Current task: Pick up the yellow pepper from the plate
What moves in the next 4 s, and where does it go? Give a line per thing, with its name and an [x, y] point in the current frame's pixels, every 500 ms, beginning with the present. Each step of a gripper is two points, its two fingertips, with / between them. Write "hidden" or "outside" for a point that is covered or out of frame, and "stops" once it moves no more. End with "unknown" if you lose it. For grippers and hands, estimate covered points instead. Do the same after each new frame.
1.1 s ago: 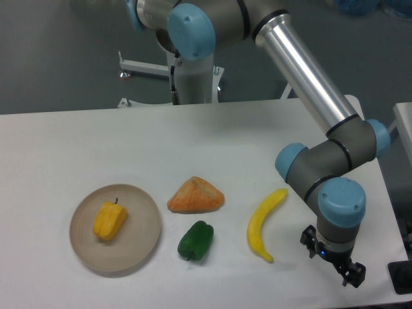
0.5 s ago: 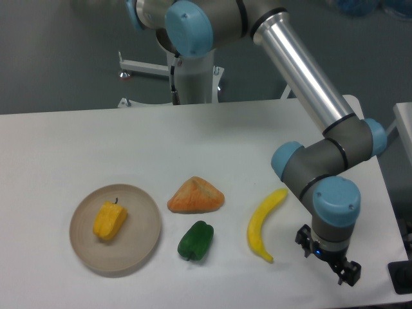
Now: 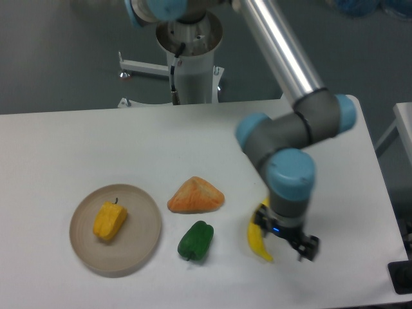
yellow bell pepper: [110, 220] [110, 220] [110, 220] [110, 220] [110, 220] [110, 220] [122, 221] [139, 221] [173, 218]
gripper: [305, 259]/[273, 237] [208, 228]/[173, 213] [132, 213]/[98, 199] [127, 212]/[95, 197] [123, 215]/[92, 201] [122, 217]/[99, 206] [117, 217]/[104, 210] [126, 217]/[113, 209] [180, 218]/[167, 210]

